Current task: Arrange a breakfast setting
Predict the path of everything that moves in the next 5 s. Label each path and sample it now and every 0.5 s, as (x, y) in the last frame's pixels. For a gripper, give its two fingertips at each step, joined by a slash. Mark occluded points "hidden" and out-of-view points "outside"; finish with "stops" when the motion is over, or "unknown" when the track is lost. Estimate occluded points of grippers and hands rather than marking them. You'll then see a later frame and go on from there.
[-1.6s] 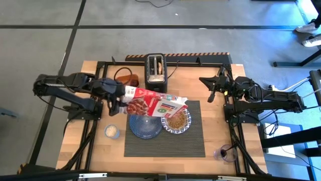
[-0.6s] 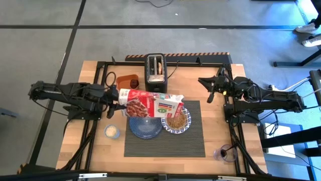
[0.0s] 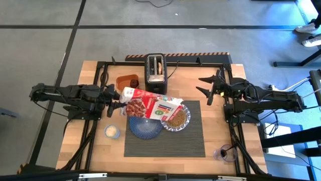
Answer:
robot's left gripper: (127, 100)/(127, 104) (127, 100)/(127, 104) (127, 100)/(127, 104) (127, 99)/(127, 103) (127, 99)/(127, 103) (127, 99)/(127, 104) (127, 100)/(127, 104) (125, 101)/(126, 107) (124, 99)/(124, 107) (120, 97)/(120, 104) (125, 95)/(125, 103)
robot's right gripper: (196, 87)/(199, 79) (192, 94)/(194, 86) (186, 110)/(185, 103) (178, 113)/(177, 105) (174, 110)/(174, 106) (172, 106)/(172, 106) (172, 103)/(172, 103) (173, 104)/(173, 104) stops

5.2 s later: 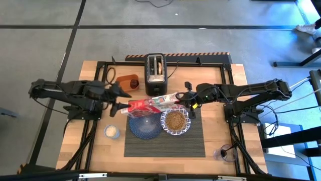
red and white cereal box: (151, 106) (151, 106) (152, 106) (152, 106) (151, 103) (150, 97) (150, 90) (154, 91) (156, 93) (161, 90) (172, 85)
robot's left gripper: (132, 97)/(131, 106) (146, 97)/(146, 106) (154, 99)/(154, 108) (156, 103)/(156, 104) (152, 100)/(152, 100) (141, 90)/(141, 90) (140, 88)/(140, 88) (144, 88)/(144, 88) (145, 91)/(145, 91) (145, 88)/(145, 91) (142, 83)/(143, 89)
robot's right gripper: (174, 102)/(174, 102) (174, 102)/(174, 102) (174, 102)/(174, 102) (174, 102)/(174, 102) (178, 95)/(179, 89) (181, 95)/(183, 86) (176, 96)/(177, 88) (167, 97)/(169, 86) (167, 93)/(167, 88) (169, 92)/(169, 89) (186, 88)/(186, 85)

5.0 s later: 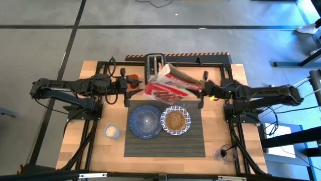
red and white cereal box: (172, 85) (191, 73) (196, 74) (201, 74) (204, 73) (204, 72) (205, 72) (205, 72) stops
robot's right gripper: (186, 88)/(186, 85) (204, 78)/(205, 75) (212, 76)/(214, 73) (211, 79)/(213, 77) (211, 79)/(213, 77) (210, 80)/(215, 75) (210, 78)/(216, 72) (211, 75)/(218, 69) (212, 72)/(219, 66) (214, 70)/(221, 63) (213, 69)/(220, 63)

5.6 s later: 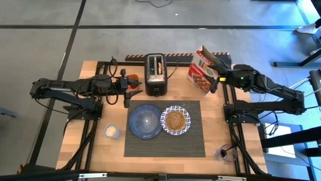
robot's left gripper: (142, 84)/(143, 90) (142, 84)/(143, 91) (144, 85)/(145, 92) (145, 84)/(146, 90) (145, 79)/(147, 88) (147, 76)/(150, 85) (146, 73)/(150, 82) (150, 74)/(154, 82) (151, 70)/(155, 77) stops
robot's right gripper: (203, 74)/(208, 66) (201, 71)/(206, 63) (191, 84)/(195, 74) (178, 102)/(181, 92) (163, 106)/(165, 97) (155, 105)/(158, 97) (153, 100)/(157, 92) (152, 98)/(156, 91) (152, 99)/(156, 91) (155, 96)/(159, 89) (152, 96)/(156, 88)

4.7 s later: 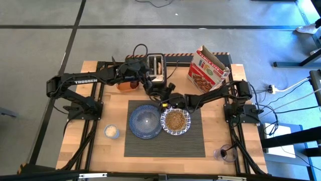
robot's left gripper: (152, 70)/(156, 77) (151, 68)/(156, 75) (151, 68)/(155, 75) (151, 68)/(155, 75) (153, 68)/(157, 75) (151, 66)/(156, 72) (151, 69)/(155, 75) (151, 69)/(155, 76) (151, 68)/(156, 75) (151, 68)/(156, 74) (155, 64)/(160, 69)
robot's right gripper: (154, 97)/(157, 89) (152, 96)/(156, 88) (153, 98)/(156, 91) (150, 97)/(154, 90) (149, 96)/(153, 88) (149, 96)/(153, 88) (149, 99)/(152, 92) (148, 97)/(151, 89) stops

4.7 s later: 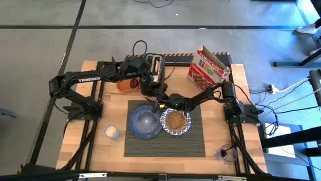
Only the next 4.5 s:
slice of toast: (157, 67) hidden hidden hidden hidden hidden (160, 61) (155, 59) (147, 71) hidden
robot's left gripper: (152, 66)/(157, 72) (153, 62)/(159, 67) (156, 63)/(162, 68) (157, 66)/(162, 70) (159, 66)/(161, 67) (160, 65)/(161, 66) (160, 60)/(162, 62) (154, 58)/(156, 60) (143, 68)/(144, 70) (140, 95)/(141, 98)
robot's right gripper: (145, 96)/(149, 89) (145, 96)/(149, 89) (145, 97)/(149, 89) (145, 96)/(149, 89) (145, 97)/(149, 89) (146, 96)/(150, 88) (149, 95)/(153, 88) (153, 103)/(156, 95) (163, 119)/(166, 110) (171, 138)/(173, 129)

